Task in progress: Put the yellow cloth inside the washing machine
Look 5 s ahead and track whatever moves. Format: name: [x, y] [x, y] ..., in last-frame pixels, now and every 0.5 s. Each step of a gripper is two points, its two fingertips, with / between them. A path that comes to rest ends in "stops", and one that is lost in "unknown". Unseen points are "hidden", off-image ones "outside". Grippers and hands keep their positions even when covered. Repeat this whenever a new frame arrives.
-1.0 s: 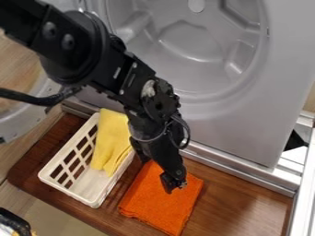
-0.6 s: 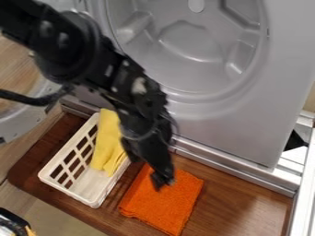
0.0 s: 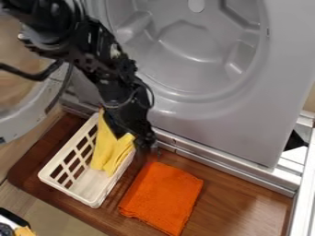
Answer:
yellow cloth: [113, 141] [113, 142] [112, 143] [122, 139] [144, 117] [171, 80] [181, 81] [184, 83] [187, 85] [189, 84] [191, 84]
white plastic basket: [90, 160] [90, 160] [94, 161] stops
black robot gripper: [119, 138]/[140, 158] [121, 133]/[140, 149] [129, 140]/[138, 147] [134, 133]/[138, 136] [146, 104]/[149, 107] [172, 65]/[176, 68] [184, 63]/[191, 67] [182, 65]/[196, 73] [181, 67]/[201, 79] [178, 67]/[201, 82] [176, 66]/[201, 84]

